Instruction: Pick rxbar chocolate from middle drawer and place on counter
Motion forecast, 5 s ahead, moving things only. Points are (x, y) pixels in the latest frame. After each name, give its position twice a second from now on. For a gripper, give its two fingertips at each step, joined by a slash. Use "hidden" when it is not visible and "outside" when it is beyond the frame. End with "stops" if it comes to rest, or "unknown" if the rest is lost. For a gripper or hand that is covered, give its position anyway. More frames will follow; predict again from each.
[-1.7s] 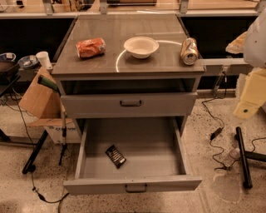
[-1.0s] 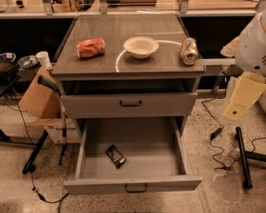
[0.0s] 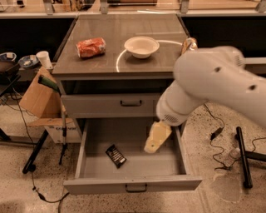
robot gripper with yellow fingers: (149, 151)/(148, 135) (139, 155)/(139, 139) (129, 159)/(130, 143) (119, 162)/(121, 146) (110, 163)/(113, 147) (105, 163)/(113, 148) (99, 163)/(113, 148) (98, 164)/(113, 148) (99, 164)/(114, 149) (101, 165)/(117, 149) (104, 164)/(118, 150)

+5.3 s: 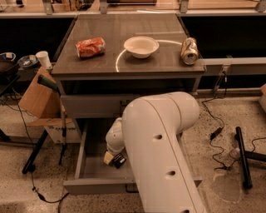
black rxbar chocolate bar: (116, 157) (117, 156) (118, 156) (120, 156) (123, 156) (124, 153) (126, 148) (131, 133) (135, 118) (137, 99) (131, 86)
robot gripper with yellow fingers: (106, 163)/(118, 150) (110, 159)/(117, 152) (113, 158)/(117, 153) (114, 158)/(119, 153) (117, 158)/(122, 153) (117, 156)/(122, 150) (120, 151)/(125, 146) (124, 136)/(129, 131) (128, 121)/(133, 115) (129, 104)/(135, 97) (123, 92)/(128, 84)

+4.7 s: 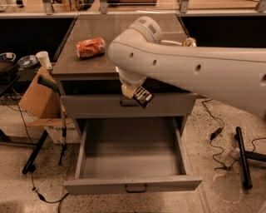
black rxbar chocolate bar: (138, 93) (127, 82) (114, 72) (112, 64) (112, 61) (113, 61) (113, 60) (110, 59) (108, 58) stops
robot gripper with yellow fingers: (130, 98)/(136, 91) (119, 88)/(124, 81) (107, 79)/(112, 72) (105, 69)/(110, 62) (105, 66)/(110, 59) (106, 65)/(111, 59) (105, 64)/(110, 58) (103, 64)/(108, 57) (100, 63)/(105, 56) (99, 62)/(104, 55) (95, 68)/(108, 53)

